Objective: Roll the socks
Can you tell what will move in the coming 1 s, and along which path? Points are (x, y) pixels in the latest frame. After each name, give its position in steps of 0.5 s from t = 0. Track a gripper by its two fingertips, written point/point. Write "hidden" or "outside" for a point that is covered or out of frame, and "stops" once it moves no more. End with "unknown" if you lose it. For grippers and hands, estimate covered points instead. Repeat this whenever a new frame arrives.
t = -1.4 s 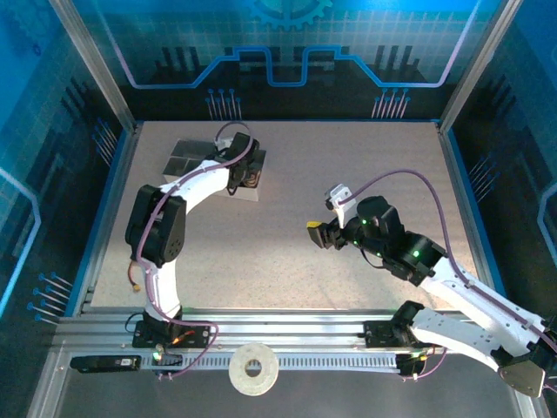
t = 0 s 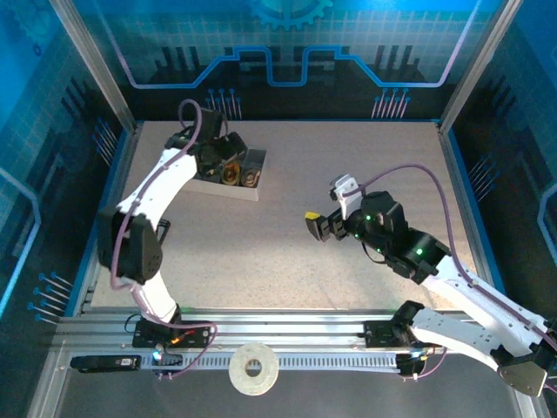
robot's left gripper: (213, 166)/(237, 149) (161, 206)/(188, 184) (158, 223)/(189, 214)
robot's right gripper: (310, 212)/(338, 192) (364, 202)/(402, 197) (365, 229)/(396, 223)

